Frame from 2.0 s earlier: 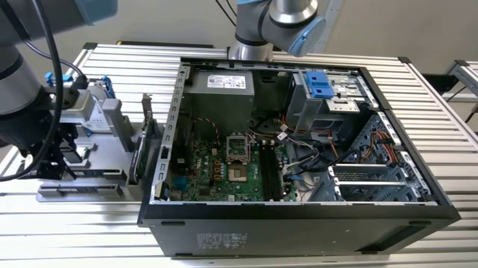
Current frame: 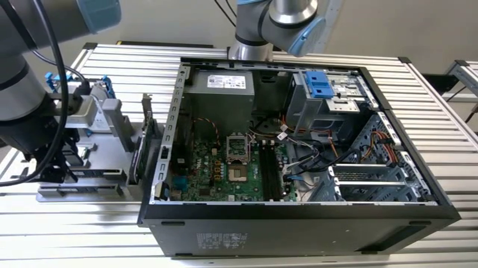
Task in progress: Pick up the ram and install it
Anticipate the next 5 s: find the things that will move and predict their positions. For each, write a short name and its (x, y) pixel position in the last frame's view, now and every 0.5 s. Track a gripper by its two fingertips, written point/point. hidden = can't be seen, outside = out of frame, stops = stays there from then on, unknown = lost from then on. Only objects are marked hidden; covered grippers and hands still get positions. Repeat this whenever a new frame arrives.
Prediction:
gripper: (64, 192)/(79, 151) (64, 192)/(79, 151) (64, 194)/(79, 152) (62, 195)/(77, 154) (62, 198)/(77, 156) (62, 201)/(77, 159) (63, 203)/(78, 162) (65, 205)/(79, 163) (66, 206)/(80, 165) stops

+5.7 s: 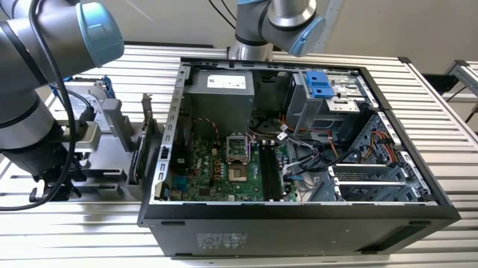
gripper: (68, 208)/(82, 167) (68, 208)/(82, 167) (79, 190)/(79, 190) (79, 190)/(79, 190) (79, 190)/(79, 190) (79, 190)/(79, 190) (79, 190)/(79, 190) (77, 189)/(77, 189) (76, 187)/(76, 187) stops

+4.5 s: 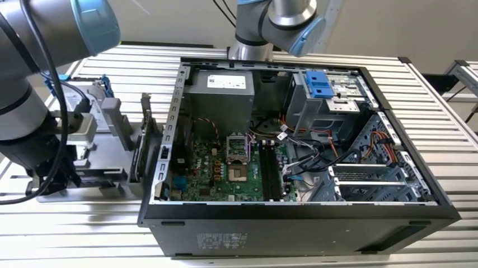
RAM stick: (75, 184) (75, 183) (75, 182) (75, 182) (73, 180) (71, 178) stops
gripper: (74, 185)/(74, 185) (74, 184)/(74, 184) (73, 184)/(73, 184) (73, 184)/(73, 184) (72, 182)/(72, 182) (70, 180)/(70, 180) stops

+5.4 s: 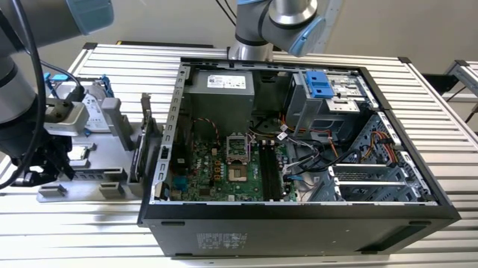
RAM stick: (69, 176) (68, 175) (67, 174) (66, 173) (65, 172) (65, 172) (64, 171) (63, 170) (63, 169) stops
gripper: (68, 178)/(68, 178) (67, 177)/(67, 177) (66, 176)/(66, 176) (64, 174)/(64, 174) (63, 173)/(63, 173) (62, 172)/(62, 172) (62, 171)/(62, 171) (61, 171)/(61, 171) (61, 170)/(61, 170) stops

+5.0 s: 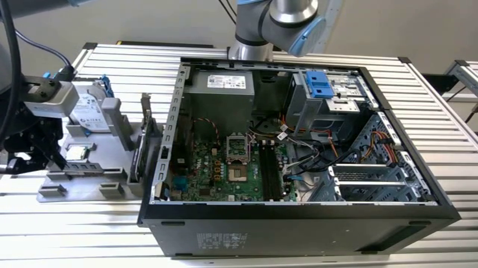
RAM stick: (61, 167) (61, 166) (60, 165) (59, 164) (58, 162) (57, 160) (57, 160) (57, 160) (55, 158) stops
gripper: (58, 167)/(58, 167) (58, 167)/(58, 167) (57, 165)/(57, 165) (56, 164)/(56, 164) (54, 163)/(54, 163) (53, 161)/(53, 161) (52, 160)/(52, 160) (52, 160)/(52, 160) (52, 160)/(52, 160) (50, 159)/(50, 159) (49, 157)/(49, 157)

